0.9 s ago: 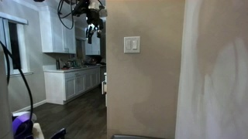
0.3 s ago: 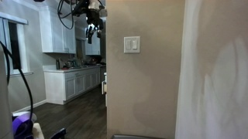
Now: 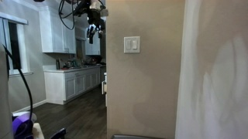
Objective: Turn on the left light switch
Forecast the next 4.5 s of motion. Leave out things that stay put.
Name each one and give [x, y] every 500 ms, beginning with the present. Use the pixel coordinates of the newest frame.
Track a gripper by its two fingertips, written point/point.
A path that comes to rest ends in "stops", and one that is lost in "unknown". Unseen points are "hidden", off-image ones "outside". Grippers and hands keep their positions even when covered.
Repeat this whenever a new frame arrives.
black robot gripper: [91, 43]/[100, 38] [105, 49]/[115, 47] [115, 50]/[124, 50] [119, 49]/[125, 48] [122, 47]/[126, 47] [126, 46]/[127, 45] [126, 44]/[127, 44] [127, 43]/[128, 42] [126, 43]/[127, 43] [124, 45]/[125, 45]

